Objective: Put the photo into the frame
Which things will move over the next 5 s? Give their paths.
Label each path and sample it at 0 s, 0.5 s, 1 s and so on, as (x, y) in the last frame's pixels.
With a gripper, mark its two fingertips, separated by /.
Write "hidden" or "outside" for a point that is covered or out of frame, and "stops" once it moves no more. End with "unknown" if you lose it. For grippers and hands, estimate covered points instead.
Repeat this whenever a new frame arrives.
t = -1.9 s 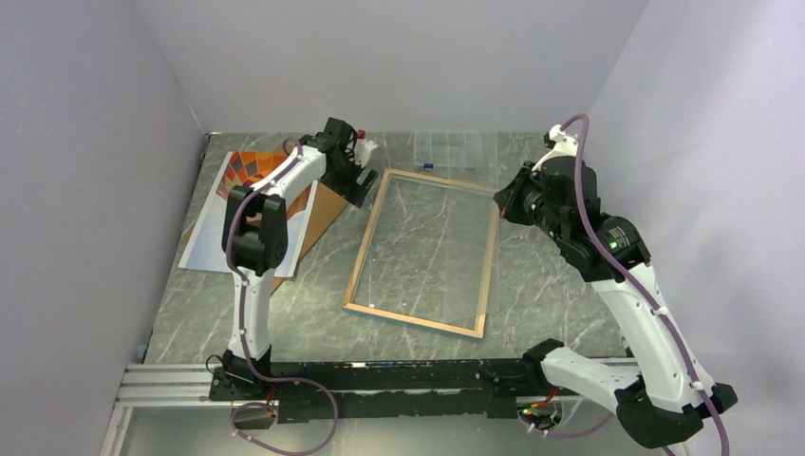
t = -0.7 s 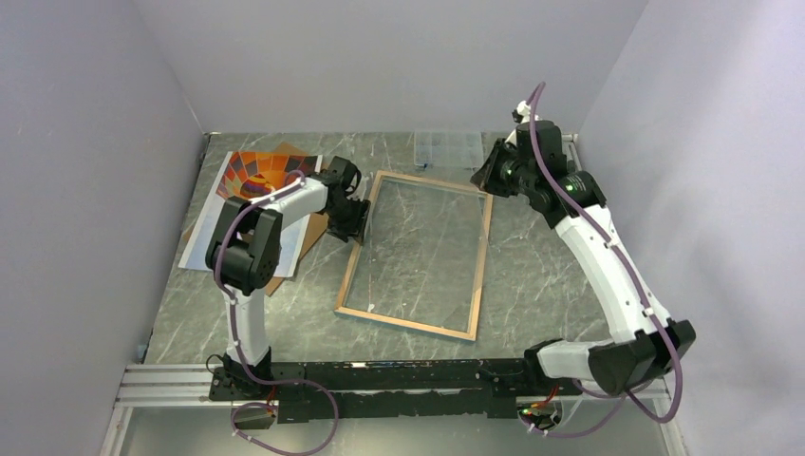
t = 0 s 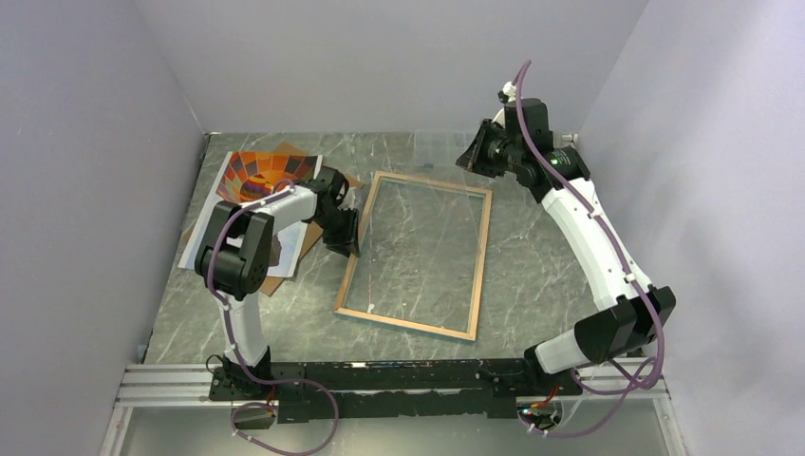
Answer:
clear plastic sheet: (423, 205) (421, 209) (419, 207) (416, 205) (412, 207) (411, 224) (419, 245) (421, 246) stops
robot's left gripper: (351, 256)/(359, 255) (350, 260)/(359, 260) (350, 260)/(358, 259) (349, 255)/(357, 253) (306, 218)/(319, 209) (269, 210)/(291, 193) (303, 226)/(326, 220) (320, 235)/(338, 232) (327, 234)/(345, 233) (334, 235)/(345, 235) (338, 238)/(346, 238)
robot's right gripper: (460, 162)/(460, 162) (451, 179)/(458, 180) (450, 193)/(455, 194) (451, 160)/(451, 160) (434, 170)/(434, 170) (428, 209)/(429, 209) (443, 230)/(443, 230) (451, 237)/(451, 237) (455, 246)/(455, 246) (454, 249)/(454, 249) (457, 252)/(458, 252)

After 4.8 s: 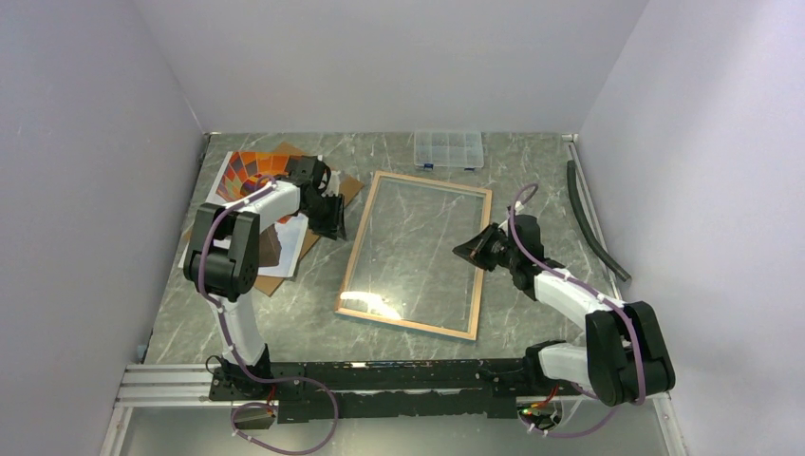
robot's left gripper: (337, 238)/(346, 237) (339, 238)/(346, 238) (340, 239)/(345, 239) (344, 245)/(349, 245) (349, 248)/(349, 248) stops
robot's right gripper: (456, 249)/(456, 249) (460, 250)/(460, 251) (463, 251)/(463, 252) (459, 254)/(459, 254) (458, 252)/(458, 252) (459, 254)/(459, 255) (460, 254)/(461, 255) (449, 246)/(469, 256) (450, 253)/(479, 260) stops

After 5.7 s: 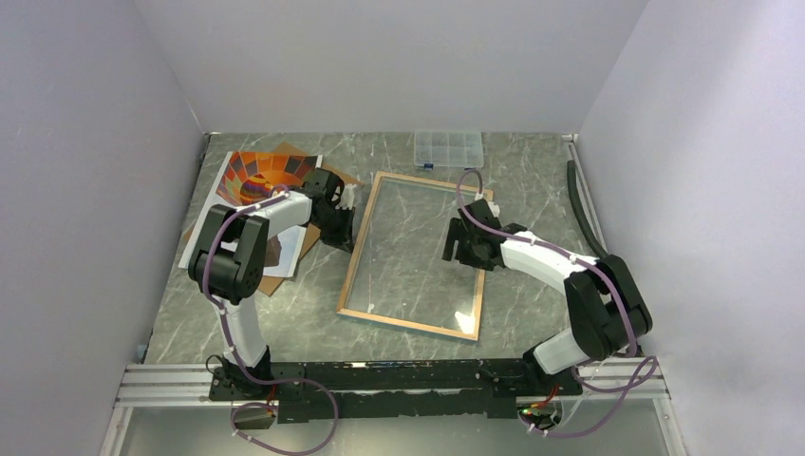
robot's right gripper: (448, 257)/(474, 264) (456, 256)/(483, 263) (449, 254)/(474, 260) (443, 250)/(471, 257) (459, 244)/(483, 247) (461, 259)/(485, 262) (460, 259)/(483, 263) (453, 253)/(477, 258) (452, 252)/(475, 258) (446, 243)/(467, 250) (444, 244)/(468, 254)

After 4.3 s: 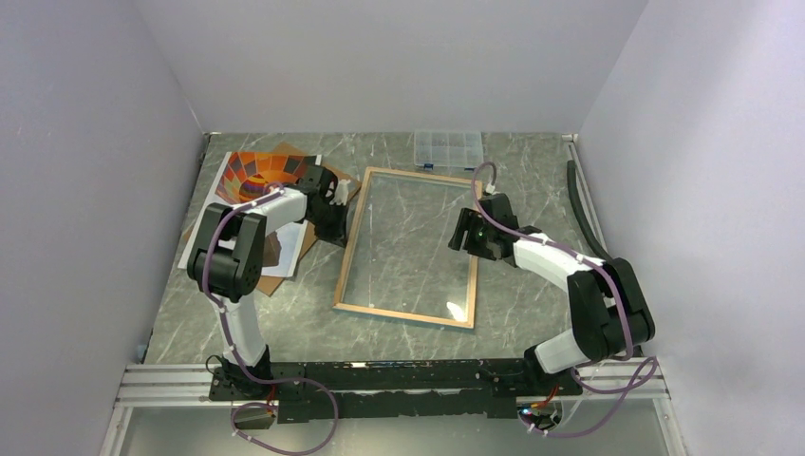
wooden picture frame: (414, 246) (414, 247) (415, 248) (415, 248) (415, 246) (402, 225) (387, 213) (377, 208) (385, 207) (393, 209) (404, 214)
clear plastic sheet: (414, 246) (414, 247) (415, 248) (415, 248) (415, 246) (402, 225) (386, 213) (375, 208) (379, 206) (377, 206) (389, 209)
robot's left gripper: (348, 247)/(348, 247) (343, 244)/(343, 244) (347, 250)/(347, 250) (348, 245)/(348, 245) (350, 246)/(350, 246) (342, 243)/(342, 243) (347, 245)/(347, 245) (353, 249)/(353, 249) (357, 255)/(357, 255) (352, 239)/(352, 239) (344, 187)/(352, 187)
robot's right gripper: (448, 246)/(470, 252) (445, 241)/(464, 250) (454, 244)/(482, 255) (458, 251)/(486, 264) (454, 243)/(478, 257) (451, 206)/(464, 214) (430, 204)/(430, 201) (400, 192)/(395, 193) (392, 200)/(395, 206) (399, 191)/(400, 197) (400, 193)/(405, 201)

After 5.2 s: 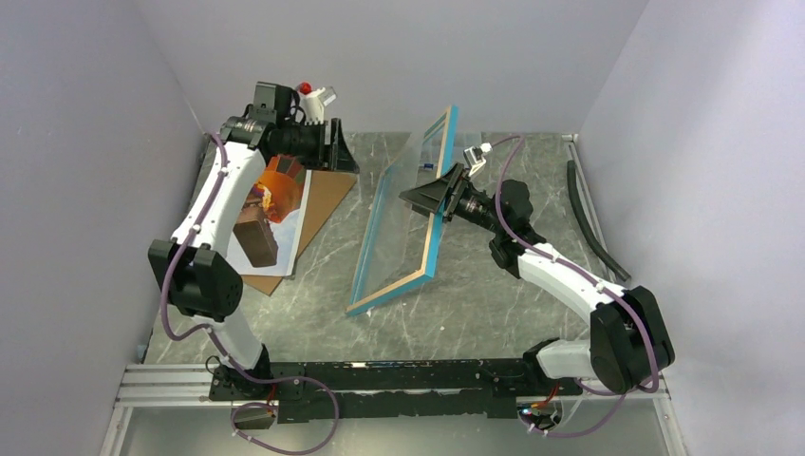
wooden picture frame: (404, 214) (398, 212) (397, 211) (401, 214) (413, 223) (418, 233) (412, 243) (411, 249) (404, 261) stops
clear plastic sheet: (394, 212) (388, 209) (387, 208) (386, 207) (387, 204) (387, 199) (385, 192) (393, 177) (376, 162) (381, 164) (384, 174)
robot's left gripper: (343, 169)/(359, 170) (355, 183)/(372, 188) (371, 205)/(390, 226) (368, 214)/(380, 227) (365, 215)/(365, 215) (354, 201)/(354, 201) (354, 194)/(354, 194) (358, 181)/(358, 181) (320, 164)/(320, 164) (321, 171)/(321, 171) (326, 193)/(326, 193)
robot's right gripper: (400, 193)/(405, 202) (387, 185)/(390, 194) (383, 180)/(385, 189) (383, 182)/(386, 191) (404, 197)/(412, 207) (444, 261)/(451, 265) (448, 275)/(455, 279) (453, 285)/(460, 288) (454, 292)/(461, 294) (457, 275)/(474, 277) (456, 252)/(490, 258)

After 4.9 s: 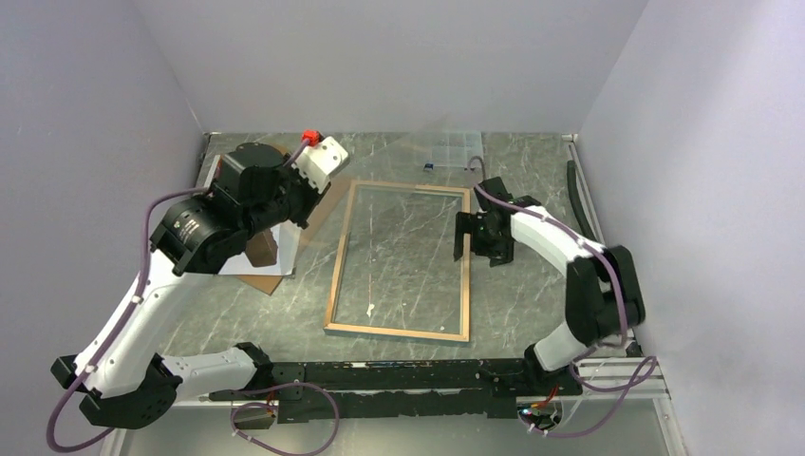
clear plastic sheet: (384, 171) (391, 199) (400, 226) (406, 237) (408, 242) (412, 237) (413, 227) (407, 218) (402, 222) (404, 235) (403, 237)
robot's left gripper: (324, 190)/(324, 190) (345, 207)/(345, 207) (377, 242)/(377, 242) (385, 252)/(385, 252) (387, 254)/(404, 281) (331, 198)/(359, 213) (307, 220)/(328, 221) (314, 222)/(330, 222) (318, 226)/(322, 226) (323, 240)/(325, 240) (333, 251)/(333, 251)
robot's right gripper: (457, 258)/(490, 263) (428, 227)/(460, 242) (410, 201)/(436, 224) (420, 221)/(438, 239) (440, 243)/(440, 243) (444, 246)/(444, 246) (433, 222)/(433, 222) (437, 200)/(437, 200) (433, 213)/(434, 213) (444, 222)/(444, 222) (445, 220)/(445, 221)

